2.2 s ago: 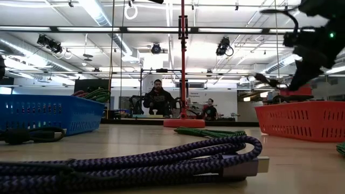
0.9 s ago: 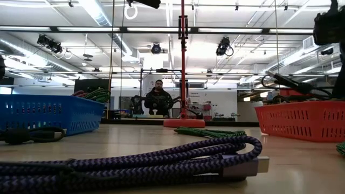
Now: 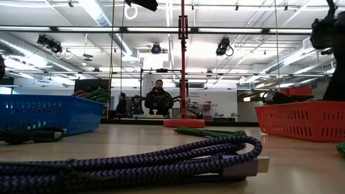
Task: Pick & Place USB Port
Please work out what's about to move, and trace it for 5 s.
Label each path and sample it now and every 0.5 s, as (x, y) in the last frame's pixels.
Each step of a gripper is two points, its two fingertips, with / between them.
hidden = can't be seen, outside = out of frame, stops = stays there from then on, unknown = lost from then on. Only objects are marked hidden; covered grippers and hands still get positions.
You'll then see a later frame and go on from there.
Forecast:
green braided cable: (210, 133) (210, 133) (210, 133) (210, 133) (210, 133) (210, 133) (209, 133) (210, 133) (210, 133) (193, 83) (149, 54)
robot's left gripper: (156, 10)/(157, 6) (165, 16)/(162, 10) (190, 86)/(183, 87) (206, 93)/(200, 97) (203, 118)/(197, 123) (203, 122)/(197, 126) (197, 133)/(191, 136) (188, 148)/(186, 149) (192, 136)/(192, 136) (185, 90)/(185, 90) (145, 47)/(145, 46)
robot's right gripper: (329, 100)/(330, 102) (286, 55)/(286, 58) (280, 45)/(280, 48) (278, 45)/(278, 48) (277, 44)/(277, 47) (276, 43)/(276, 46) (276, 43)/(276, 45) (275, 43)/(276, 45) (275, 43)/(276, 45) (277, 45)/(276, 47) (277, 49)/(277, 50)

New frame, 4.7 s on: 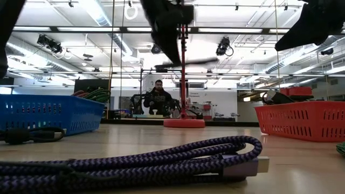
green braided cable: (187, 64) (123, 48) (91, 67) (59, 85) (58, 92) (57, 91) (58, 95) stops
black USB cable: (28, 135) (28, 135) (28, 135) (28, 135) (28, 135) (28, 135) (28, 135) (28, 135) (28, 135) (25, 135) (36, 125)
robot's left gripper: (178, 64)/(178, 64) (121, 48)/(121, 47) (83, 59)/(83, 58) (60, 86)/(60, 86) (47, 97)/(48, 96) (51, 94)/(57, 91) (49, 94)/(59, 89) (39, 57)/(45, 41) outside outside outside

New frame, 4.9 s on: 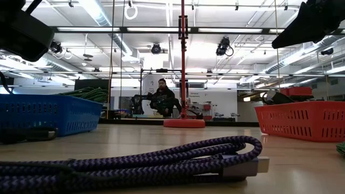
black USB cable: (23, 135) (88, 85) (153, 34) (198, 28) (209, 25) (208, 25) (211, 29) (239, 46) (295, 69) (315, 82) (313, 91)
robot's left gripper: outside outside (126, 20)/(126, 20) (191, 29)/(191, 29) (201, 26)/(201, 26) (201, 26)/(201, 26) (199, 29)/(200, 29) (196, 31)/(198, 29) (188, 40)/(190, 39) (184, 43)/(186, 43) (183, 45)/(185, 44)
robot's right gripper: (273, 44)/(273, 46) (273, 44)/(273, 46) (273, 43)/(273, 45) (250, 9)/(250, 12) (230, 8)/(230, 11) (224, 10)/(224, 17) (216, 13)/(216, 14) (242, 29)/(242, 30) (291, 56)/(291, 56) (303, 66)/(303, 67) (301, 71)/(299, 76)

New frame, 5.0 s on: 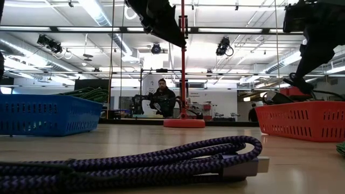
black USB cable: (313, 91) (314, 97) (315, 103) (315, 103) (315, 103) (315, 103) (315, 103) (315, 103) (315, 103) (315, 103) hidden
black USB cable: hidden hidden hidden hidden hidden hidden hidden (305, 30) (292, 56) (295, 87) (293, 99)
robot's left gripper: (183, 45)/(185, 44) (182, 46)/(184, 45) (176, 51)/(178, 50) (171, 55)/(172, 54) stops
robot's right gripper: (301, 71)/(299, 76) (294, 62)/(292, 70) outside outside outside outside outside (318, 33)/(318, 34) (305, 64)/(305, 64) (306, 88)/(307, 89) (304, 105)/(305, 106)

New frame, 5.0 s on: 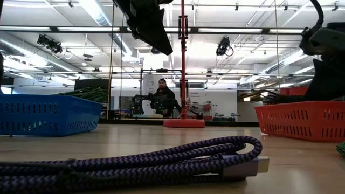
purple braided cable: (127, 166) (127, 166) (127, 166) (127, 166) (125, 166) (122, 166) (138, 170) (136, 134) (137, 1) hidden (64, 65)
robot's left gripper: (170, 53)/(171, 52) (170, 54)/(171, 52) (169, 53)/(170, 50) (121, 50)/(118, 42) (53, 100)/(38, 85) (8, 178)/outside outside (58, 165)/(57, 165) outside (63, 4)/(63, 4) (65, 70)/(65, 70)
robot's right gripper: (304, 105)/(305, 106) (296, 96)/(299, 98) (283, 53)/(283, 56) (276, 41)/(275, 43) (273, 37)/(272, 39) (273, 34)/(271, 37) (273, 35)/(272, 38) (274, 36)/(272, 38) (274, 36)/(272, 39) (275, 40)/(273, 42) (272, 43)/(271, 44)

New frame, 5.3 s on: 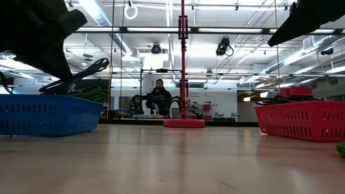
purple braided cable: (74, 78) (73, 92) (73, 94) stops
robot's left gripper: (70, 80)/(70, 80) (61, 98)/(62, 98) (62, 99)/(66, 99) (73, 84)/(84, 82) (128, 56)/(139, 48) (195, 50)/(208, 33) (261, 88)/(285, 70) (305, 118)/(344, 100) (343, 107)/outside outside outside
robot's right gripper: (272, 43)/(271, 44) (272, 43)/(271, 44) (272, 43)/(271, 44) (272, 43)/(271, 44) (272, 43)/(271, 44) (273, 43)/(271, 44) (275, 44)/(272, 45) (275, 45)/(273, 46) (276, 45)/(273, 46) (279, 43)/(275, 45) (279, 42)/(275, 44)

